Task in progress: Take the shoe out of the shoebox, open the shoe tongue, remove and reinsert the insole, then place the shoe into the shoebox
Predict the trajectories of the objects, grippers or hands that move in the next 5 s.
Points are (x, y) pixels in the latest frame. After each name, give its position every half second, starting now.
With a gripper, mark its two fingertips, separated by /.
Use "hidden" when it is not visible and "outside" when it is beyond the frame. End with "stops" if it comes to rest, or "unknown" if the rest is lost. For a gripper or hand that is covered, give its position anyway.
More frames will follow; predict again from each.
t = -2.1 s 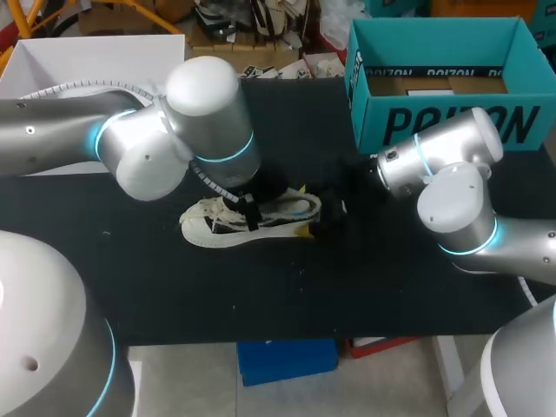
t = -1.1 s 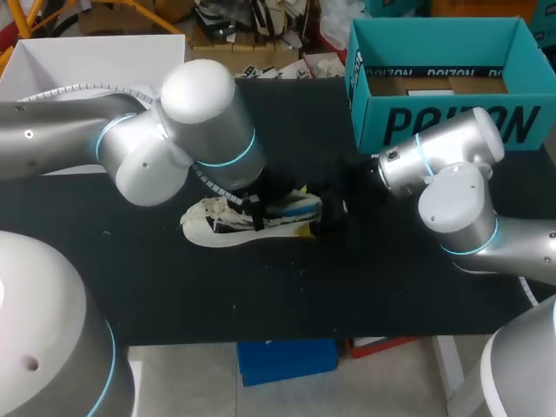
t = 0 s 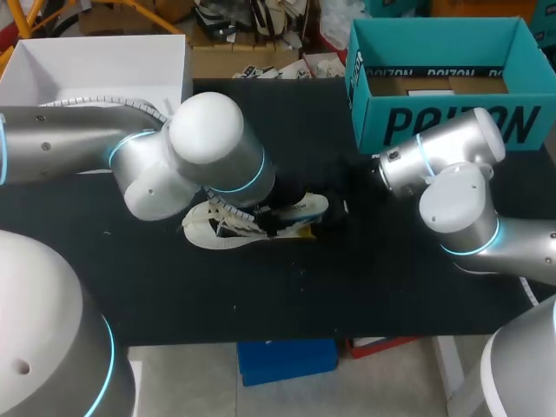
blue and white insole: (268, 214) (268, 213) (268, 211) (266, 207) (261, 199) (261, 183) (261, 166) (255, 161) (261, 145) (270, 121) (278, 102)
robot's left gripper: (276, 207)/(283, 232) (290, 209)/(294, 226) (299, 216)/(300, 220) (289, 220)/(289, 224) (289, 203)/(290, 207) (293, 184)/(294, 188) (286, 155)/(286, 157) (280, 148)/(280, 151) (275, 122)/(276, 123) (281, 85)/(281, 85) (297, 68)/(297, 69)

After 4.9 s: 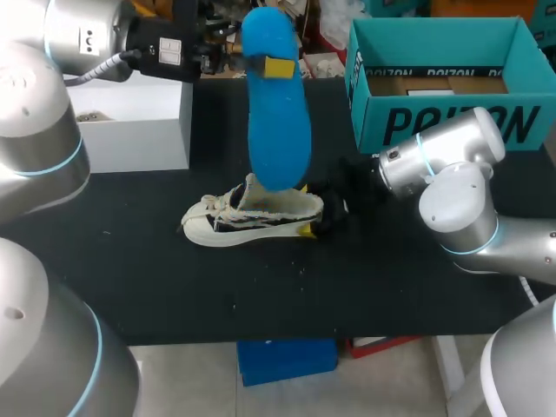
blue and white insole: (277, 102) (281, 102) (286, 102) stops
robot's left gripper: (294, 67)/(294, 68) (306, 65)/(306, 66) stops
robot's right gripper: (296, 232)/(295, 204) (296, 232)/(295, 204) (297, 233)/(296, 202) (301, 225)/(301, 196) (303, 219)/(303, 189) (304, 223)/(302, 190) (299, 223)/(297, 191) (296, 223)/(291, 192) (296, 222)/(290, 191) (296, 223)/(290, 191) (298, 231)/(294, 199)

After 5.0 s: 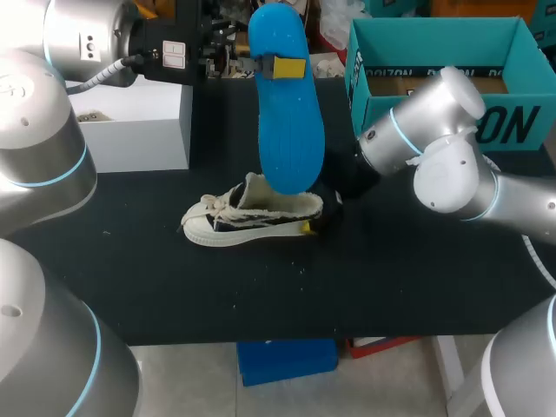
black and cream canvas sneaker: (253, 216) (253, 216) (253, 216) (253, 216) (253, 216) (253, 216) (253, 216) (253, 216) (253, 215) (253, 207) (276, 176)
robot's right gripper: (298, 231)/(294, 199) (298, 232)/(293, 201) (299, 233)/(292, 203) (304, 221)/(298, 192) (296, 206)/(295, 176) (287, 208)/(285, 176) (275, 204)/(272, 178) (265, 200)/(263, 189) (264, 197)/(264, 196) (261, 188)/(261, 187) (287, 159)/(287, 158)

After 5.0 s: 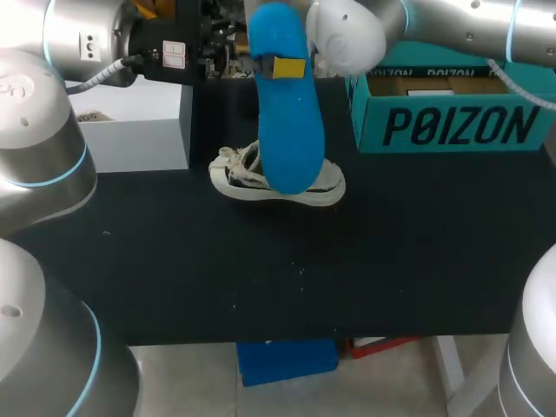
black and cream canvas sneaker: (276, 176) (279, 171) (281, 170) (280, 186) (280, 195) (280, 203) stops
robot's right gripper: (287, 159)/(287, 158) (291, 159)/(292, 158) (291, 165)/(293, 165) (292, 184)/(294, 184) (292, 195)/(293, 195) (283, 199)/(304, 202) (282, 176)/(322, 186) (292, 178)/(327, 190) (302, 157)/(331, 175) (308, 140)/(328, 165) (322, 130)/(328, 156)

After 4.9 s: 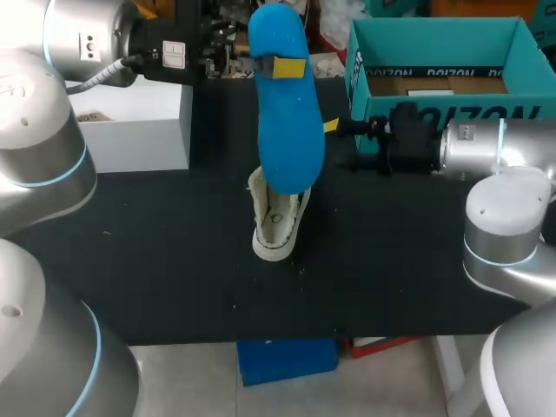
blue and white insole: (288, 102) (288, 102) (291, 107) (289, 125) (286, 148) (267, 175) (250, 209) (251, 219) (259, 212) (267, 204) (277, 190)
robot's left gripper: (304, 66)/(304, 67) (304, 66)/(304, 67) (306, 70)/(306, 71) (311, 129)/(310, 133) (309, 136)/(309, 142) (284, 186)/(283, 191) (263, 239)/(262, 244) (274, 245)/(275, 248) (280, 249)/(280, 252) (286, 240)/(286, 243) (297, 212)/(297, 214)
robot's right gripper: (320, 131)/(329, 158) (329, 128)/(327, 154) (330, 122)/(332, 149) stops

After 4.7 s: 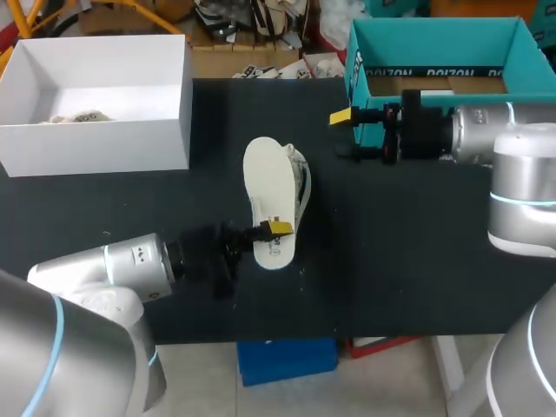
blue and white insole: (270, 202) (282, 183) (291, 168) (291, 168) (291, 168) (291, 168) (291, 168) stops
robot's left gripper: (291, 229)/(291, 231) (304, 204)/(303, 206) (309, 194)/(309, 196) (309, 194)/(309, 196) (309, 194)/(309, 197) (309, 194)/(309, 196) (309, 194)/(309, 196) (303, 188)/(298, 201) (273, 176)/(251, 187) (284, 180)/(254, 172) (295, 174)/(259, 171)
robot's right gripper: (330, 121)/(332, 149) (330, 121)/(332, 149) (330, 121)/(332, 149) (330, 128)/(332, 156) (310, 136)/(312, 163) (295, 135)/(299, 161) (292, 143)/(293, 153) stops

